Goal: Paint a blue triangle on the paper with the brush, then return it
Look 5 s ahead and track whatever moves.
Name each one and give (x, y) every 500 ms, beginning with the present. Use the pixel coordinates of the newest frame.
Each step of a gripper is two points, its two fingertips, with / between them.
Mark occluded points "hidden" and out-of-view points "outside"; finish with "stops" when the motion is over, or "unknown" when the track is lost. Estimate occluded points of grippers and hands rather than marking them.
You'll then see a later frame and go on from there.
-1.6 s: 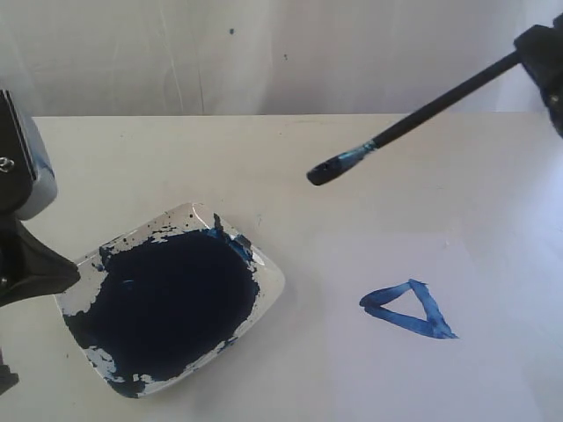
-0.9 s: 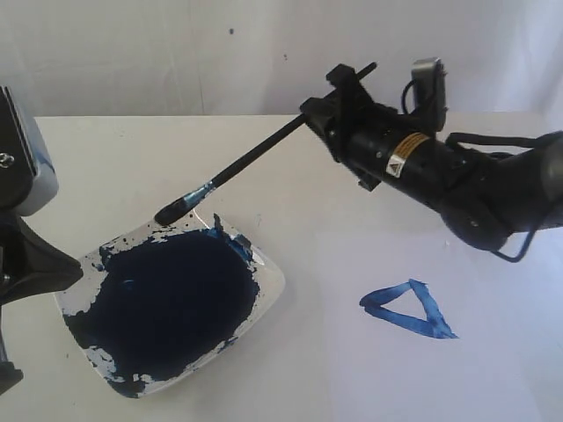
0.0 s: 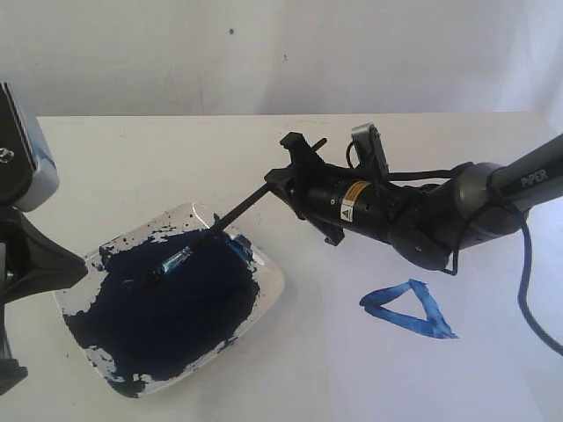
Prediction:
black paintbrush: (230, 217) (231, 224) (232, 232) (232, 239) (229, 246) (227, 251) stops
robot's right gripper: (270, 176)/(273, 183) (270, 185)/(274, 191) (271, 195)/(275, 202) (269, 198)/(273, 205) (266, 202)/(274, 217) (257, 189)/(274, 222) (254, 169)/(254, 169) (280, 163)/(280, 163) (281, 163)/(281, 163) (322, 54)/(323, 54) (430, 177)/(430, 177)

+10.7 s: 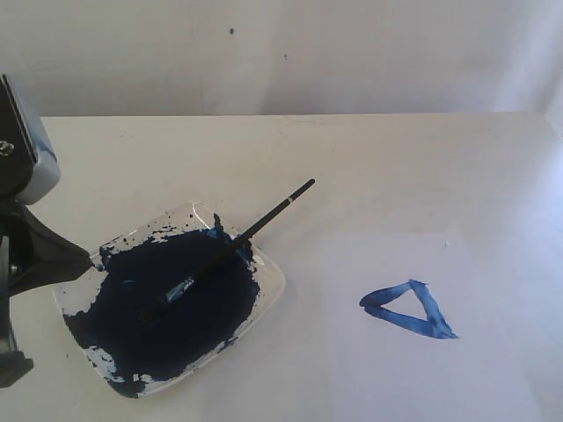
robot's left gripper: (81, 263)/(84, 267) (81, 263)/(84, 267) (81, 263)/(84, 267) (81, 263)/(83, 267) (80, 263)/(83, 267) outside outside outside outside outside outside

